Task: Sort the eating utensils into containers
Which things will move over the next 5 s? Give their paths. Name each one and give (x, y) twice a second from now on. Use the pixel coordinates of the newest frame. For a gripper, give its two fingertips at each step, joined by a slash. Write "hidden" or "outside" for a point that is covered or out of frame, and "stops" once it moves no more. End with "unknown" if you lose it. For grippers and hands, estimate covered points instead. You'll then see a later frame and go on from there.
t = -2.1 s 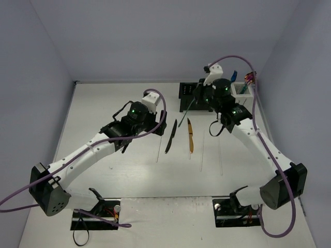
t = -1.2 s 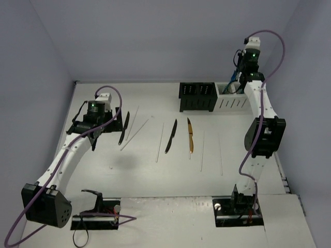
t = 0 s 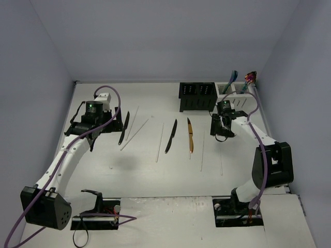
white chopstick: (220, 154) (220, 154) (217, 144) (214, 116) (212, 68) (212, 75) (213, 81) stops
white chopstick: (202, 151) (202, 151) (202, 151) (202, 151) (202, 151) (202, 151) (202, 151) (202, 151) (202, 151) (203, 151) (203, 132)
robot's right gripper: (215, 135)/(224, 137) (214, 149)/(222, 150) (218, 149)/(218, 149) (217, 87)/(217, 87) (212, 65)/(212, 65) (211, 70)/(211, 70) (208, 84)/(215, 85) (211, 114)/(221, 116) (203, 143)/(211, 144) (203, 148)/(206, 148) (203, 134)/(203, 134)

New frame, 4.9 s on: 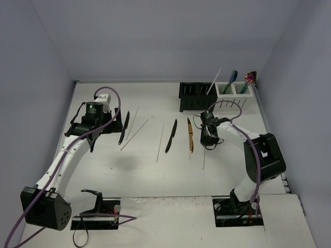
white chopstick: (204, 149) (208, 84) (212, 66) hidden hidden (213, 82) stops
white chopstick: (189, 141) (189, 141) (189, 141) (189, 141) (189, 141) (189, 141) (189, 141) (189, 140) (187, 139) (184, 128) (186, 92)
robot's right gripper: (205, 145)/(205, 145) (208, 74)/(208, 74) (214, 65)/(214, 65) (206, 77)/(210, 77) (191, 92)/(198, 92) (185, 137)/(190, 137) (186, 140)/(190, 140) (185, 139)/(188, 139) (184, 138)/(187, 138) (184, 137)/(184, 137) (188, 77)/(188, 77)

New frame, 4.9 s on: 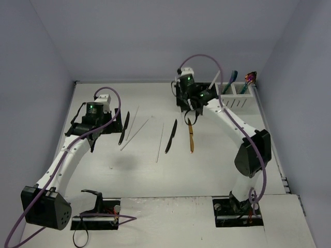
white chopstick: (179, 101) (205, 68) (213, 69) (214, 82) stops
white chopstick: (160, 142) (160, 142) (160, 142) (160, 142) (160, 142) (160, 142) (160, 142) (159, 140) (179, 107) (211, 62) (213, 72)
robot's right gripper: (179, 101)/(179, 101) (212, 60)/(212, 60) (211, 71)/(211, 71) (203, 85)/(210, 87) (182, 96)/(191, 96) (165, 134)/(172, 133) (160, 140)/(165, 140) (161, 140)/(161, 140) (167, 99)/(167, 99) (215, 57)/(215, 57) (212, 75)/(212, 75)

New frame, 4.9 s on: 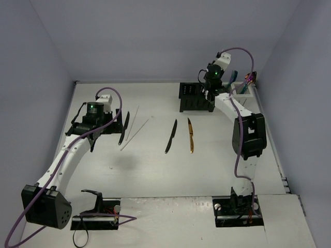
white chopstick: (213, 72) hidden (212, 81) (212, 81) (212, 81) (212, 81) (212, 81) (212, 81) (212, 81) hidden (212, 81)
white chopstick: (134, 134) (134, 134) (134, 134) (134, 134) (135, 135) (142, 138) (164, 125) (170, 120) (169, 121) (192, 92) (218, 62)
robot's left gripper: (106, 127)/(122, 127) (110, 128)/(125, 129) (127, 139)/(136, 143) (133, 136)/(139, 139) (134, 135)/(139, 137) (141, 139)/(141, 139) (164, 125)/(164, 125) (169, 123)/(169, 123) (168, 125)/(168, 125) (138, 115)/(152, 118) (120, 126)/(134, 128)
robot's right gripper: (213, 71)/(213, 71) (205, 81)/(212, 83) (215, 86)/(224, 88) (209, 115)/(217, 116) (209, 121)/(218, 122) (206, 123)/(215, 124) (185, 125)/(194, 124) (173, 113)/(182, 112) (168, 112)/(168, 112) (192, 86)/(192, 86) (219, 55)/(219, 55)

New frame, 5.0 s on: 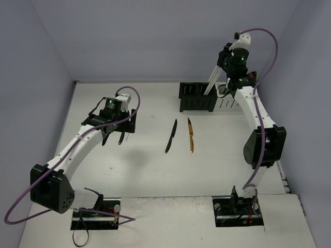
white chopstick: (219, 61) (215, 73) (212, 80) stops
white chopstick: (132, 123) (132, 123) (132, 123) (132, 123) (132, 123) (141, 123) (158, 117) (168, 114) (171, 112) (197, 88) (211, 73)
robot's left gripper: (120, 125)/(134, 127) (120, 127)/(134, 129) (121, 130)/(132, 131) (127, 127)/(132, 127) (130, 132)/(133, 132) (134, 132)/(134, 132) (155, 125)/(155, 125) (163, 130)/(163, 130) (164, 128)/(164, 128) (139, 121)/(152, 124) (110, 123)/(124, 123)
robot's right gripper: (220, 54)/(220, 54) (209, 74)/(211, 75) (213, 79)/(221, 81) (218, 98)/(226, 100) (214, 103)/(223, 105) (205, 109)/(214, 110) (177, 116)/(187, 116) (165, 108)/(174, 107) (167, 107)/(167, 107) (194, 84)/(194, 84) (214, 61)/(214, 62)

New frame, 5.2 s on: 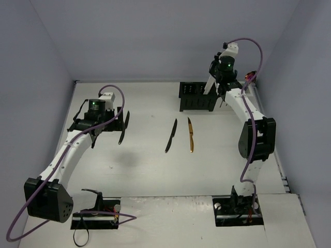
white chopstick: (215, 69) (211, 79) hidden hidden (210, 80) stops
gold knife: (191, 135) (191, 135) (191, 135) (191, 135) (191, 135) (191, 135) (187, 130) (181, 96) (192, 67) (187, 70) (187, 81)
robot's right gripper: (214, 64)/(214, 64) (207, 73)/(212, 74) (194, 95)/(204, 95) (192, 133)/(199, 132) (189, 139)/(194, 138) (188, 139)/(191, 139) (188, 136)/(189, 136) (180, 107)/(181, 107) (193, 71)/(194, 71) (187, 75)/(188, 75) (188, 89)/(190, 89)

